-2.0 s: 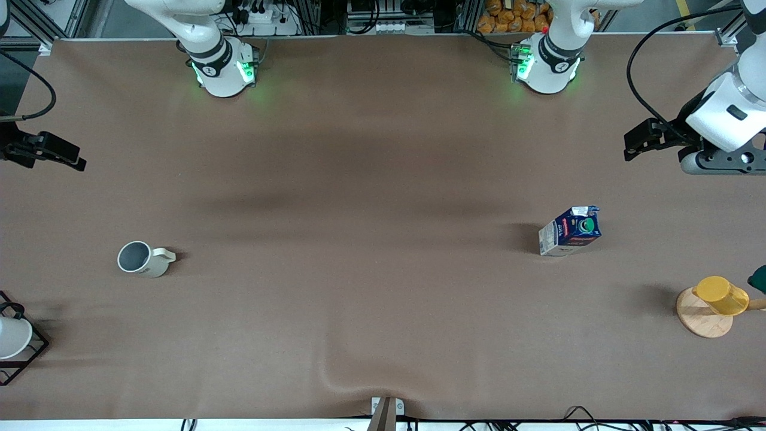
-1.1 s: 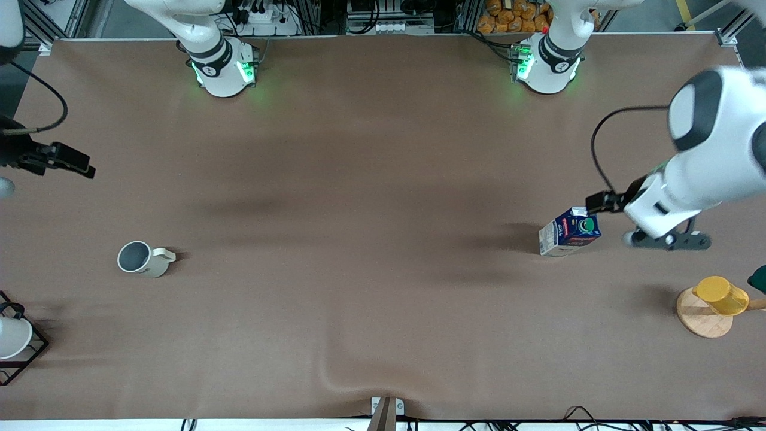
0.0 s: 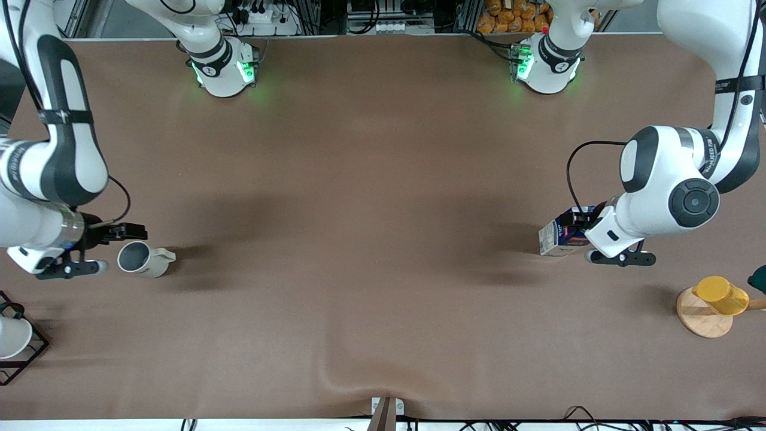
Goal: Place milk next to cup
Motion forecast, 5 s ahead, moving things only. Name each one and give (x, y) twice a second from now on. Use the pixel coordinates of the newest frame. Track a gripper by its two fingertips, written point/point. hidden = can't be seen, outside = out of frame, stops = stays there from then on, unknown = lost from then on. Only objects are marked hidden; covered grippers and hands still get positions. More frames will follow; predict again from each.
grey mug: (144, 259) (144, 259) (144, 259) (144, 259) (141, 266) (176, 267) (237, 264) (274, 258) (298, 249) (323, 240) (328, 236)
blue and white milk carton: (569, 231) (569, 231) (569, 231) (569, 231) (568, 234) (557, 236) (540, 236) (526, 229) (514, 219) (502, 209) (452, 196)
robot's left gripper: (566, 224)/(603, 225) (565, 222)/(601, 223) (569, 223)/(594, 223) (570, 224)/(592, 224) (571, 226)/(591, 226) (571, 229)/(592, 229) (547, 226)/(569, 225) (530, 218)/(551, 217) (526, 205)/(547, 205) (503, 194)/(525, 193) (454, 172)/(476, 171)
robot's right gripper: (108, 240)/(143, 235) (130, 254)/(162, 243) (142, 251)/(171, 235) (151, 251)/(163, 239) (150, 253)/(152, 251) (178, 266)/(180, 265) (254, 257)/(255, 256) (307, 245)/(309, 244) (343, 230)/(345, 230) (332, 232)/(350, 231) (291, 235)/(325, 236)

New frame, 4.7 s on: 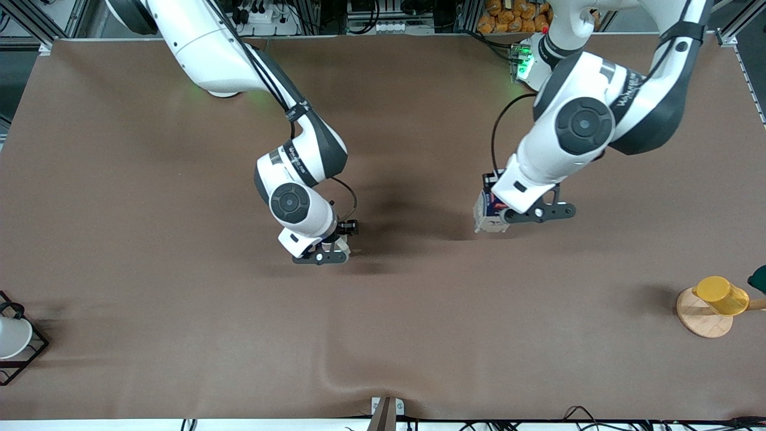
blue and white milk carton: (494, 205) (429, 192) (379, 185) (361, 191) (350, 195) (344, 195) (338, 192) stops
robot's left gripper: (493, 190)/(515, 188) (426, 162)/(448, 163) (362, 159)/(383, 162) (345, 168)/(365, 170) (343, 174)/(362, 176) (336, 171)/(355, 173) (329, 172)/(356, 175) (325, 169)/(361, 173) (372, 181)/(413, 180) (482, 190)/(530, 181) (553, 196)/(603, 190)
robot's right gripper: (323, 232)/(349, 231) (265, 229)/(302, 232) (174, 224)/(211, 224) (80, 192)/(119, 188) (65, 168)/(107, 168) (47, 163)/(93, 163) (31, 150)/(79, 151) (34, 158)/(82, 159) stops

